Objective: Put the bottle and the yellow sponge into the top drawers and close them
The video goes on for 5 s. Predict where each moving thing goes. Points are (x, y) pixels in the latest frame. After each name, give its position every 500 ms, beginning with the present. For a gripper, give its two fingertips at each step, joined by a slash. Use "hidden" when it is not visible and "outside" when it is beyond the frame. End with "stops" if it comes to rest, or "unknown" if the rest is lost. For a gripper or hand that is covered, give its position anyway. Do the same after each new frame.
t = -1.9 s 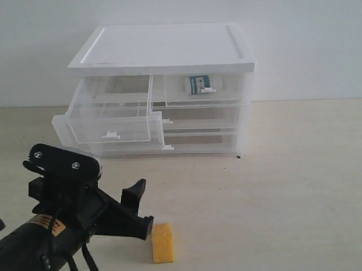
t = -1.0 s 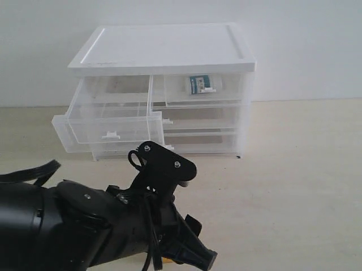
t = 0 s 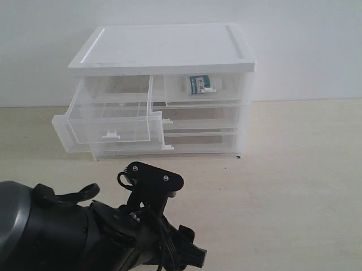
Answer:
yellow sponge wedge: hidden (162, 243) (168, 239) (174, 234) (189, 230) (217, 227) (190, 167) (123, 111) (111, 90) (119, 102) (121, 105)
robot's left gripper: (145, 227)/(185, 242) (137, 235)/(176, 249) (140, 231)/(174, 243) (150, 233)/(170, 241) (190, 213)/(210, 231) (230, 192)/(245, 221) (190, 155)/(196, 182) (114, 97)/(123, 117) (103, 81)/(107, 100) (120, 93)/(122, 109) (117, 100)/(119, 116)

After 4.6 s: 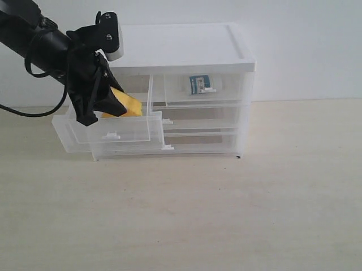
yellow sponge wedge: (121, 105) (121, 105) (121, 106) (120, 106) (120, 106) (120, 106) (120, 106) (123, 100) stops
small clear plastic drawer: (111, 113) (111, 113) (111, 113) (111, 113) (111, 113) (111, 113) (111, 113) (115, 108) stops
robot's left gripper: (120, 96)/(122, 112) (117, 98)/(119, 114) (112, 74)/(119, 100) (91, 100)/(92, 102) (74, 140)/(76, 142) (95, 180)/(97, 182) (106, 152)/(108, 153) (116, 130)/(118, 131) (119, 119)/(121, 120) (101, 125)/(102, 127) (78, 111)/(80, 115)

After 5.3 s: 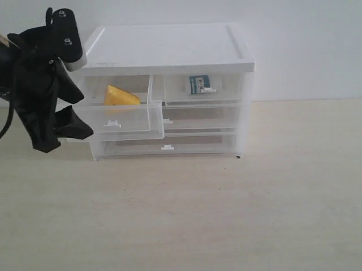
yellow sponge wedge: (121, 99) (121, 100) (118, 104) (121, 98) (124, 91) (124, 90) (124, 90) (126, 86) (128, 81) stops
small clear plastic drawer: (114, 106) (114, 106) (109, 110) (114, 104) (118, 98) (119, 96) (119, 96) (121, 92) (123, 86) stops
robot's left gripper: (77, 102)/(86, 135) (102, 109)/(102, 120) (93, 117)/(92, 121) (99, 113)/(98, 117) (108, 94)/(108, 98) (109, 63)/(112, 93) (90, 98)/(90, 102) (107, 96)/(107, 98) (116, 82)/(117, 84) (77, 72)/(79, 74) outside

